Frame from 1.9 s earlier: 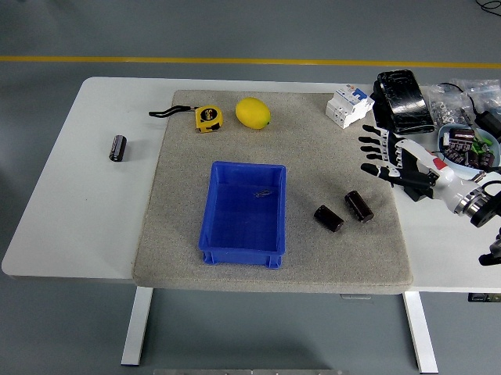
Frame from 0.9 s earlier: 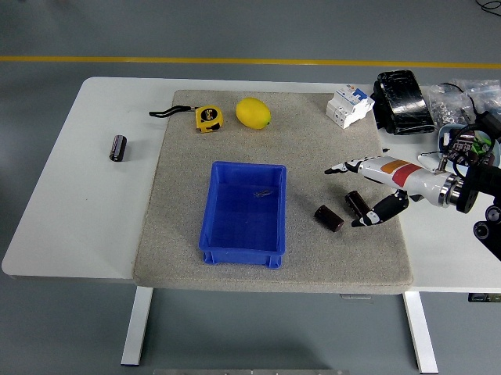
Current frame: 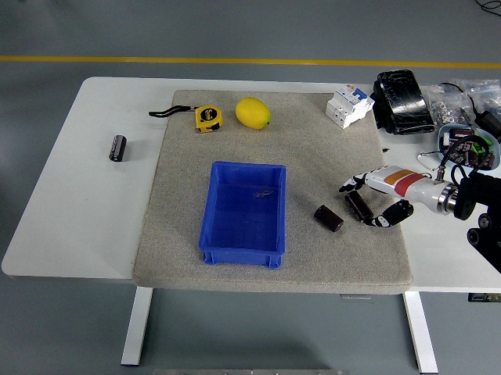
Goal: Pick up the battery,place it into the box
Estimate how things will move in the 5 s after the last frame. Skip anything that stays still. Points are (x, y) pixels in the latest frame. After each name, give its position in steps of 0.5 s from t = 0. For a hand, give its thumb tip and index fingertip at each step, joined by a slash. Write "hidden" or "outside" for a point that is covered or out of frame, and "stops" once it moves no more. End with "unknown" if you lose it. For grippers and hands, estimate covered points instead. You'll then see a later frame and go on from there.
black cylindrical battery: (359, 206) (357, 205) (355, 201) (301, 173) (257, 185) (254, 217) stops
five-fingered robot hand: (364, 222)/(339, 191) (362, 220)/(341, 195) (360, 216)/(341, 193) (307, 190)/(287, 161) (267, 200)/(235, 172) (280, 213)/(238, 152) (341, 208)/(304, 155) (350, 230)/(310, 193) (343, 233)/(304, 203) (339, 232)/(306, 208) (340, 229)/(312, 210)

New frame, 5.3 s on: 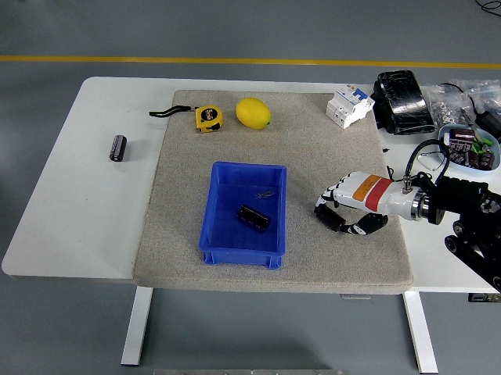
dark brown cylindrical battery: (330, 218) (333, 201) (305, 175) (272, 178) (248, 196) (233, 204) stops
five-fingered robot hand: (341, 228)/(315, 211) (341, 212)/(321, 195) (314, 187)/(293, 165) (281, 190)/(256, 167) (280, 199)/(246, 154) (313, 180)/(291, 117) (385, 143)/(371, 88) (439, 116)/(444, 74) (450, 121)/(479, 87) (451, 136)/(478, 103) (449, 141)/(473, 109)

